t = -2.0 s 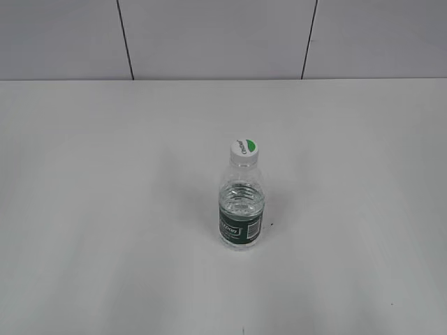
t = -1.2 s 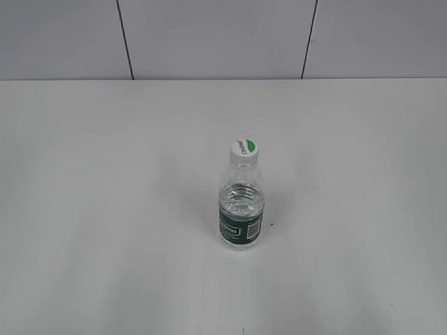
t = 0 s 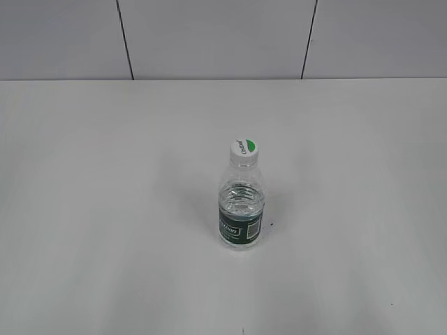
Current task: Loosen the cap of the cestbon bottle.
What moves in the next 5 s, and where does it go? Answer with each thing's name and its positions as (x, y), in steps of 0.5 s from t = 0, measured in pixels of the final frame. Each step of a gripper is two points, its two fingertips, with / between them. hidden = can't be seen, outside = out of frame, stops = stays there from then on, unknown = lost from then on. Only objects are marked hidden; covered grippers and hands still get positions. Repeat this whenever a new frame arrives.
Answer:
robot's left gripper: outside outside outside outside (53, 113)/(75, 117) (141, 147)/(154, 162) (170, 163)/(179, 193) (182, 160)/(193, 190) (197, 186)/(203, 218) (222, 191)/(227, 226) (243, 189)/(249, 224)

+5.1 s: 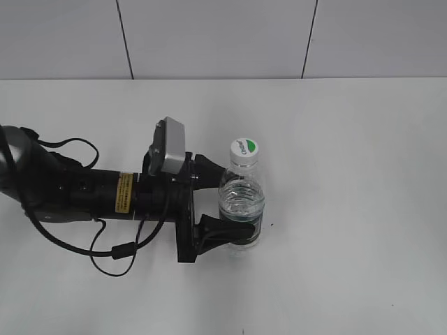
white and green bottle cap: (244, 151) (244, 151) (244, 151) (244, 151) (244, 150) (244, 150) (244, 150) (244, 141) (242, 125) (240, 108) (244, 86)
robot's left gripper: (248, 190)/(254, 225) (253, 192)/(259, 224) (255, 197)/(259, 222) (254, 197)/(259, 222) (254, 196)/(259, 222) (254, 196)/(259, 221) (254, 196)/(259, 221) (254, 195)/(259, 221) stops
robot's right gripper: outside outside (389, 124)/(409, 112) (290, 101)/(308, 86) (229, 123)/(248, 107) (228, 140)/(254, 119) (226, 159)/(251, 139) (233, 155)/(247, 142) (252, 151)/(236, 133) (243, 122)/(225, 105) (233, 92)/(245, 77)

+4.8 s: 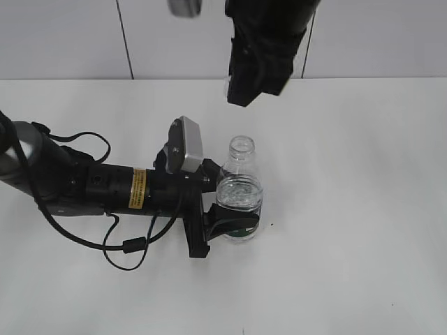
clear water bottle with green label: (240, 193) (240, 191) (237, 182) (231, 171) (226, 159) (226, 159) (228, 162) stops
white and green bottle cap: (239, 88) (256, 81) (374, 99) (369, 146) (364, 193) (357, 199) stops
robot's left gripper: (253, 193)/(259, 217) (252, 189)/(259, 213) (250, 181)/(258, 203) (242, 165)/(253, 186) (235, 157)/(248, 176) (235, 157)/(248, 176) (237, 159)/(251, 182) (225, 164)/(241, 190) (169, 153)/(187, 177) (111, 69)/(136, 93) (31, 62)/(63, 84)
robot's right gripper: (236, 99)/(235, 78) (245, 83)/(264, 73) (359, 102)/(379, 96) (383, 158)/(403, 154) (352, 194)/(370, 191) (345, 202)/(362, 199) (334, 203)/(368, 198) (336, 187)/(370, 182) (340, 166)/(375, 160) (350, 124)/(386, 114) (364, 87)/(401, 75)

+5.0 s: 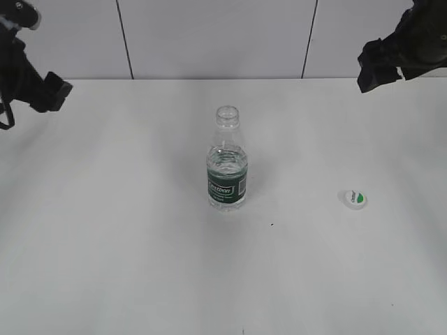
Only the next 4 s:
robot's left gripper: (31, 62)/(63, 84) outside/(8, 125) outside/(11, 157) outside outside outside outside stops
robot's right gripper: (364, 87)/(401, 75) (412, 92)/outside (436, 118)/outside outside outside outside outside outside outside

